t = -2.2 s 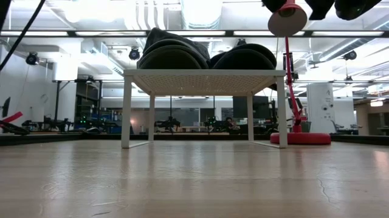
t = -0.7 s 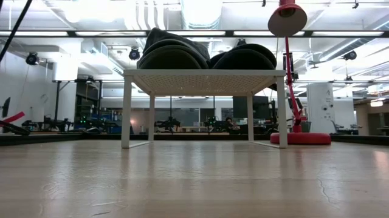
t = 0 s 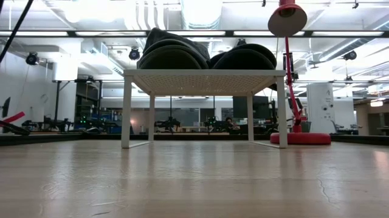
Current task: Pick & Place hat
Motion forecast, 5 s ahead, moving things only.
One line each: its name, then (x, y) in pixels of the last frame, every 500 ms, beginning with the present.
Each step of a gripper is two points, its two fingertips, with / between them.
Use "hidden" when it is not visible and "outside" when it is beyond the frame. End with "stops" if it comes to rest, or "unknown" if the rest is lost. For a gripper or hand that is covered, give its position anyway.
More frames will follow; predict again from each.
blue denim cap: hidden hidden (242, 1) (242, 1) (242, 1) (242, 2) (243, 2) (244, 3) (245, 4) (250, 5) (256, 6)
robot's right gripper: outside outside outside outside outside outside outside outside outside outside (269, 0)/(269, 0)

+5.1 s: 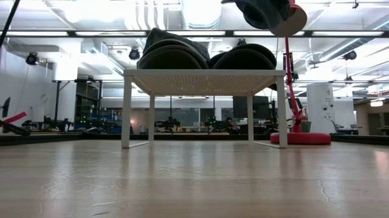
blue denim cap: (257, 6) (252, 10) (251, 9) (248, 21) (243, 30) (242, 36) (243, 44) (242, 50) (240, 52) (240, 48) (240, 42)
robot's right gripper: (271, 2)/(271, 2) (269, 10)/(269, 10) (267, 4)/(267, 5) (265, 18)/(265, 18) (260, 24)/(260, 24) (257, 31)/(256, 31) (256, 34)/(256, 34) (262, 46)/(261, 46) (258, 48)/(258, 48) (258, 46)/(258, 47) (254, 34)/(254, 34)

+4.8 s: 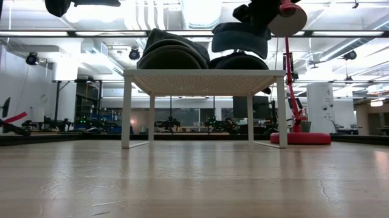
blue denim cap: (241, 41) (238, 44) (239, 47) (241, 50) (242, 53) (241, 54) (241, 54) (241, 54) (246, 54) (251, 54) (251, 54)
stack of black caps: (239, 64) (239, 64) (241, 66) (243, 67) (245, 69) (245, 69) (245, 69) (245, 69) (248, 71) (251, 73) (251, 73)
white metal shelf: (204, 99) (204, 99) (201, 99) (198, 98) stops
robot's right gripper: (256, 36)/(256, 36) (252, 38)/(252, 38) (256, 49)/(255, 49) (255, 49)/(255, 49) (258, 41)/(253, 43) (252, 38)/(248, 40) (247, 36)/(243, 37) (241, 36)/(237, 37) (237, 33)/(233, 34) stops

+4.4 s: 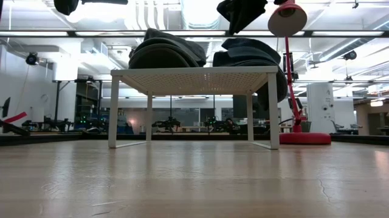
blue denim cap: (251, 54) (251, 54) (252, 54) (252, 54) (253, 54) (253, 54) (247, 52) (240, 49) (236, 47) (237, 49) (238, 50)
robot's right gripper: (236, 32)/(232, 34) (235, 32)/(232, 33) (230, 20)/(226, 22) (265, 22)/(261, 23) (280, 45)/(278, 47) (296, 79)/(295, 80) (272, 80)/(273, 82) (262, 70)/(262, 73) (257, 56)/(257, 59) (267, 65)/(267, 67) (283, 73)/(282, 75)

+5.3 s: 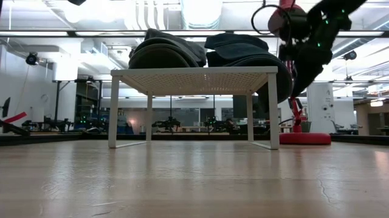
blue denim cap: (238, 50) (238, 50) (238, 50) (235, 49) (226, 48) (222, 46) (217, 45) stops
stack of black caps: (251, 70) (251, 70) (251, 70) (248, 68) (242, 65) (236, 61) (230, 56) (228, 54) stops
stack of olive and grey caps: (167, 51) (167, 51) (167, 51) (165, 51) (158, 52) (156, 52) (154, 53) stops
white metal shelf: (196, 98) (196, 98) (196, 98) (194, 98) (188, 98) stops
robot's right gripper: (292, 94)/(291, 96) (288, 107)/(288, 110) (279, 111)/(280, 114) (271, 104)/(272, 109) (267, 96)/(268, 102) (265, 89)/(265, 95) (262, 82)/(262, 89) (263, 81)/(262, 88) (268, 86)/(268, 92) (260, 69)/(259, 76) (260, 71)/(259, 77)

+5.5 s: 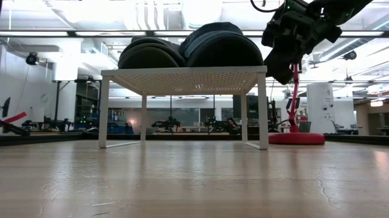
robot's right gripper: (260, 68)/(258, 75) (263, 73)/(262, 79) (273, 79)/(272, 86) (294, 59)/(290, 66) (303, 34)/(298, 41) (303, 33)/(298, 40) (303, 32)/(297, 40) (301, 30)/(297, 36) (301, 26)/(295, 33) (295, 18)/(290, 25) (310, 7)/(304, 14)

